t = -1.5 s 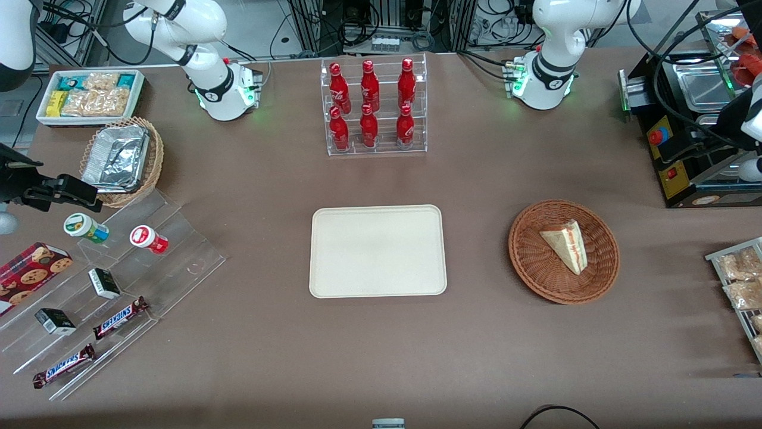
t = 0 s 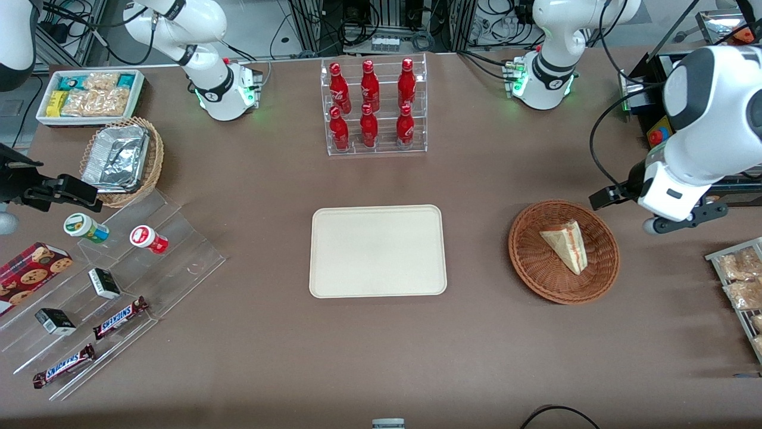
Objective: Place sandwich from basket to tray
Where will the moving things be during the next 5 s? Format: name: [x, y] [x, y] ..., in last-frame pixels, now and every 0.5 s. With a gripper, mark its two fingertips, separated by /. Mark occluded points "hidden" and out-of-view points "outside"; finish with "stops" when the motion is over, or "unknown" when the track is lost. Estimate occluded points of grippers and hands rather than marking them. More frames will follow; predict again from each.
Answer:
triangular sandwich: [568, 245] [568, 245] [568, 245] [568, 245] [568, 245] [568, 245] [568, 246] [568, 246] [569, 244] [566, 239] [516, 241]
gripper: [595, 206]/[633, 195] [579, 219]/[613, 204] [566, 223]/[596, 207] [561, 231]/[589, 214] [556, 237]/[582, 220] [553, 241]/[579, 224] [553, 244]/[576, 229] [558, 240]/[567, 234] [565, 234]/[569, 231] [559, 226]/[564, 224] [512, 220]/[518, 219]

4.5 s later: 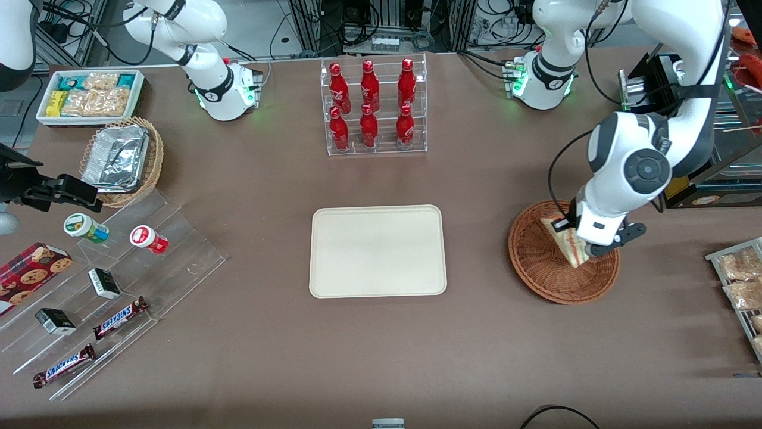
triangular sandwich: [569, 238] [521, 241] [457, 242] [418, 246] [408, 253] stops
gripper: [562, 227]/[567, 224] [516, 221]/[522, 219] [454, 222]/[460, 221] [417, 229]/[423, 229] [410, 238]/[415, 239] [408, 244]/[413, 244] [399, 243]/[409, 243] [390, 245]/[421, 246] [396, 261]/[429, 260] [446, 286]/[483, 283] [506, 284]/[545, 274]

